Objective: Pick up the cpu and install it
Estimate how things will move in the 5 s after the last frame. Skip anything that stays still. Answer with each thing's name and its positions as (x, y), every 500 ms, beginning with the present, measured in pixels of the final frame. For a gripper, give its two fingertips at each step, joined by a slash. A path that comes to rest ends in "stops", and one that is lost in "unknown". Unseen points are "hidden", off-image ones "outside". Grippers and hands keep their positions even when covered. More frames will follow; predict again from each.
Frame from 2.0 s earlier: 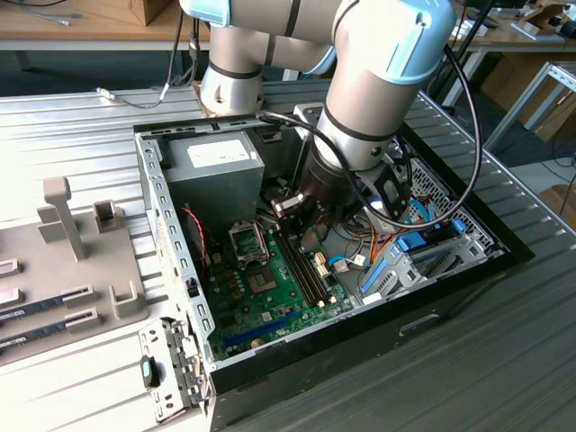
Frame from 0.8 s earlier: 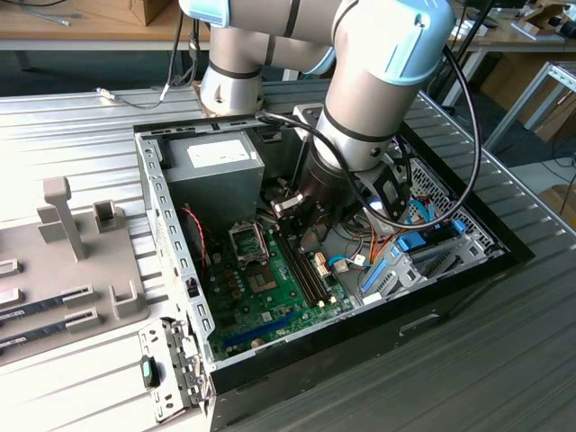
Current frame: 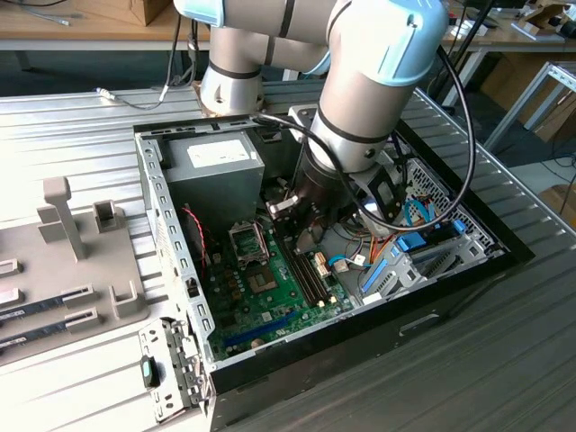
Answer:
gripper: (313, 238)/(289, 244) (310, 239)/(287, 246) (309, 240)/(285, 247) (308, 241)/(285, 247) (308, 241)/(285, 248) (308, 242)/(285, 248) (308, 242)/(285, 248) (307, 242)/(284, 249) (305, 245)/(282, 251) stops

